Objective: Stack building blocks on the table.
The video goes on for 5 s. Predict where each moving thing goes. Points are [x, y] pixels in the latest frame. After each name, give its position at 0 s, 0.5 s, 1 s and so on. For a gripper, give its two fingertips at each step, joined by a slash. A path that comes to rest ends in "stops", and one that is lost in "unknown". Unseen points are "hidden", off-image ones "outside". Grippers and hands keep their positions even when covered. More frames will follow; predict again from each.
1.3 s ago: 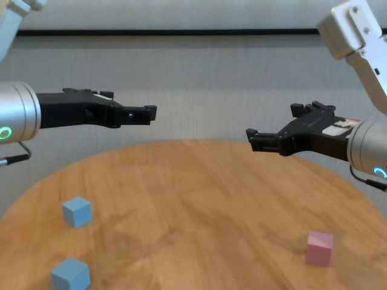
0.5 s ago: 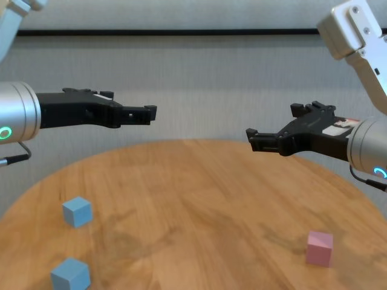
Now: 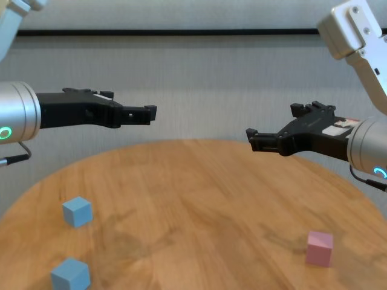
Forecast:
robot's left gripper: [112, 92]/[151, 105] [111, 98]/[150, 110] [98, 122]/[136, 128] [81, 158]/[115, 161] [85, 194]/[113, 207] [88, 218]/[115, 237] [80, 233]/[110, 254] [78, 237]/[107, 262] [71, 244]/[102, 269] [66, 253]/[99, 276] [64, 254]/[96, 278]

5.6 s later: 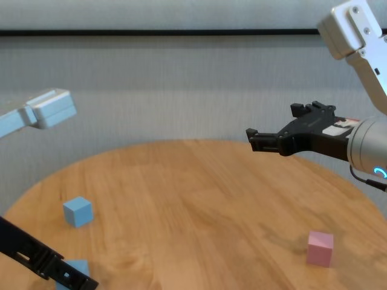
blue cube: [72, 277] [72, 277] [72, 277] [72, 278] [73, 279] [74, 279] [97, 235] [153, 218] [170, 220] [172, 225] [180, 245]
robot's left gripper: [60, 257]/[94, 281] [59, 258]/[94, 281] [62, 259]/[98, 280] [64, 261]/[98, 281] [67, 263]/[95, 280] [72, 261]/[92, 273] [96, 229]/[115, 241] [145, 202]/[161, 216] [169, 201]/[183, 218] [171, 202]/[185, 220] [167, 198]/[187, 222]

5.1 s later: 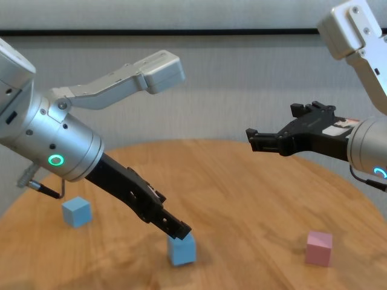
robot's left gripper: [166, 195]/[188, 220] [151, 141]/[183, 161] [103, 81]/[143, 88] [79, 81]/[120, 83] [82, 111]/[121, 116] [86, 117]/[125, 124] [85, 116]/[124, 122] stops
robot's right gripper: [246, 132]/[287, 111] [246, 132]/[287, 111] [246, 132]/[287, 111] [246, 132]/[287, 111] [245, 133]/[286, 113] [251, 150]/[290, 130] [273, 192]/[308, 168] [306, 241]/[333, 207] [311, 254]/[335, 219] [307, 259]/[329, 225] [304, 257]/[327, 225]

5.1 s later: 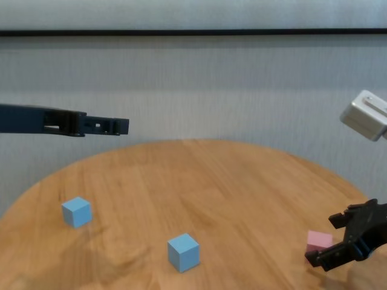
pink cube: [319, 249] [319, 249] [319, 249] [319, 248] [319, 246] [290, 238] [241, 227] [193, 216] [196, 240] [196, 234] [192, 234]
robot's right gripper: [304, 257]/[327, 225] [301, 257]/[325, 226] [300, 257]/[324, 228] [301, 256]/[322, 229] [304, 251]/[319, 232] [299, 240]/[309, 229] [245, 214]/[255, 204] [189, 215]/[200, 203] [181, 237]/[192, 224] [184, 237]/[195, 224] [180, 233]/[191, 220]

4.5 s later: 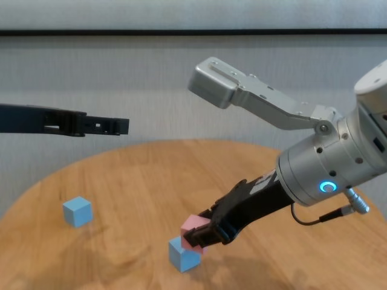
pink cube: [196, 234] [192, 234] [187, 234] [185, 237] stops
robot's right gripper: [184, 237]/[195, 224] [180, 233]/[191, 220] [174, 237]/[186, 224] [173, 239]/[184, 226] [173, 238]/[184, 226] [171, 238]/[183, 225] [170, 238]/[181, 226] [168, 238]/[181, 225] [163, 242]/[184, 222] [161, 227]/[191, 201] [191, 160]/[226, 138]

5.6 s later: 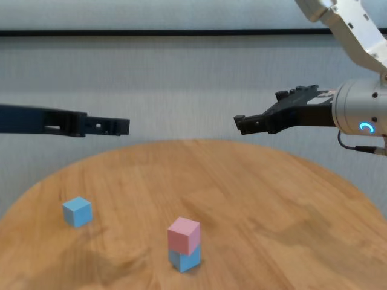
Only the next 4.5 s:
robot's left gripper: [82, 118]/[121, 124] [71, 123]/[108, 130] [68, 151]/[101, 161] [75, 164]/[106, 179] [72, 172]/[102, 189] [68, 185]/[98, 200] [70, 187]/[100, 202] [67, 192]/[97, 206] [63, 193]/[93, 207] [63, 192]/[94, 206]

